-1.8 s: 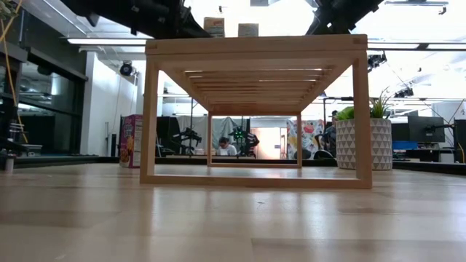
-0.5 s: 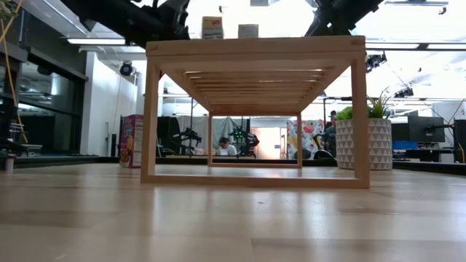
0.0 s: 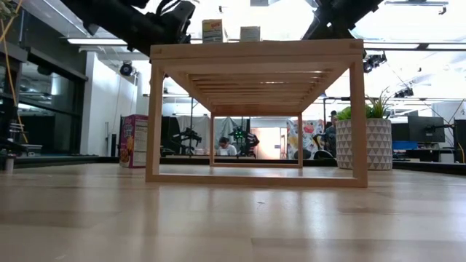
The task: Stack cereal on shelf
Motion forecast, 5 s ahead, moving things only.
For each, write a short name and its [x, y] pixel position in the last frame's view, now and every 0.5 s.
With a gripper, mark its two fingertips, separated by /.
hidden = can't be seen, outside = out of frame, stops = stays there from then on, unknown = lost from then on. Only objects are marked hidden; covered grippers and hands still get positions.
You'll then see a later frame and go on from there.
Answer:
robot's left gripper: [210, 78]/[210, 78] [210, 77]/[210, 77] [195, 51]/[195, 51] [199, 61]/[199, 61] [201, 63]/[201, 63] [172, 42]/[172, 41] [148, 70]/[151, 69] [151, 93]/[137, 93] [149, 108]/[132, 111] [150, 113]/[131, 115] [148, 117]/[128, 119]

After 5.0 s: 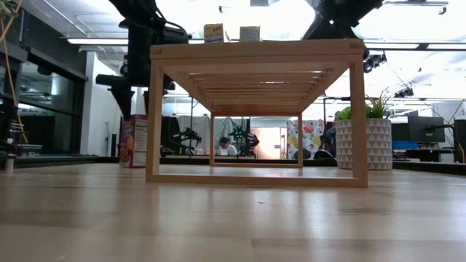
purple Raisin Bran box: [135, 141] [135, 141] [137, 128] [139, 94] [142, 60] [162, 35] [185, 13] [203, 3] [219, 10] [233, 14] [232, 14]
robot's left gripper: [148, 117]/[128, 119] [146, 125]/[127, 126] [145, 132]/[127, 133] [140, 126]/[131, 127] [143, 62]/[143, 66] outside outside outside outside outside outside
robot's right gripper: [297, 49]/[297, 49] [297, 47]/[297, 47] [297, 47]/[297, 47] [297, 47]/[297, 47] [299, 50]/[299, 50] [299, 50]/[299, 50] [301, 52]/[301, 52] [302, 54]/[302, 54] [303, 54]/[303, 54] [302, 54]/[302, 54] [287, 27]/[287, 27]

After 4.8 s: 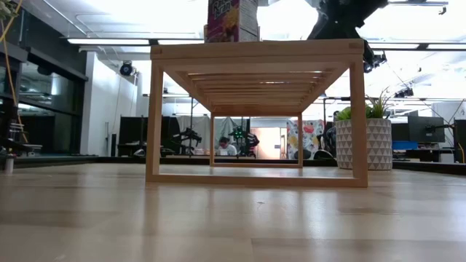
purple Raisin Bran box: [232, 14] [232, 14] [232, 15] [227, 14] [222, 14] [222, 12] [217, 12] [208, 12] [205, 12] stops
robot's left gripper: outside outside outside [210, 31]/[210, 31] [211, 43]/[211, 43] [207, 36]/[207, 36] [198, 42]/[198, 42] [197, 46]/[197, 46] [191, 41]/[191, 41] [171, 37]/[171, 37] [155, 14]/[155, 14]
robot's right gripper: [300, 51]/[300, 51] [286, 11]/[286, 11] [274, 40]/[274, 40] [265, 44]/[265, 44] [243, 39]/[243, 39] [237, 43]/[237, 43] [231, 38]/[231, 38] [231, 38]/[231, 38] [226, 41]/[226, 41] [240, 45]/[240, 45] [322, 7]/[323, 8]

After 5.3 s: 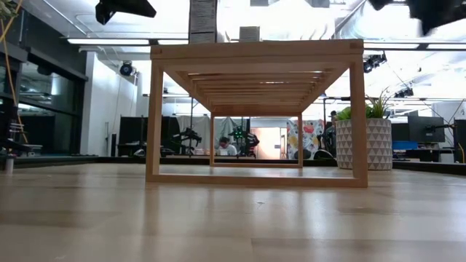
purple Raisin Bran box: hidden hidden hidden hidden hidden hidden [295, 0] [281, 16] [271, 22] [248, 24] [249, 23]
robot's right gripper: [413, 18]/[425, 34] outside outside outside outside outside outside [282, 1]/[290, 11] [275, 4]/[285, 15] outside/[277, 19] outside/[301, 9]

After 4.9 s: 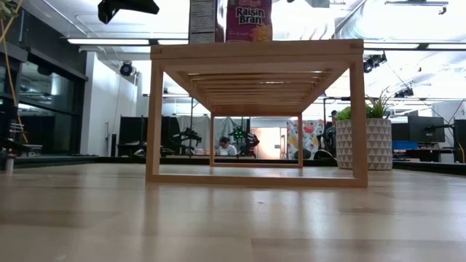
robot's right gripper: outside/[290, 3] [304, 25]/[304, 26] [271, 48]/[271, 48] [265, 40]/[265, 40] [265, 32]/[265, 32] [267, 33]/[267, 33] [272, 23]/[272, 23] outside outside outside outside/[266, 12]

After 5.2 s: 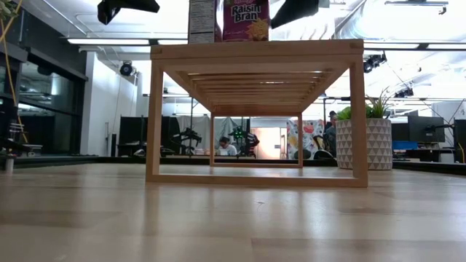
purple Raisin Bran box: [246, 20] [246, 20] [247, 17] [267, 7] [274, 6] [262, 16] [258, 22] [256, 25] [254, 24] stops
robot's right gripper: [259, 1]/[269, 26] [251, 9]/[262, 29] [253, 12]/[260, 26] outside/[279, 5] outside [259, 5]/[275, 17] [255, 17]/[272, 26] [253, 18]/[273, 29] outside/[267, 12] outside [336, 15]/[339, 25]

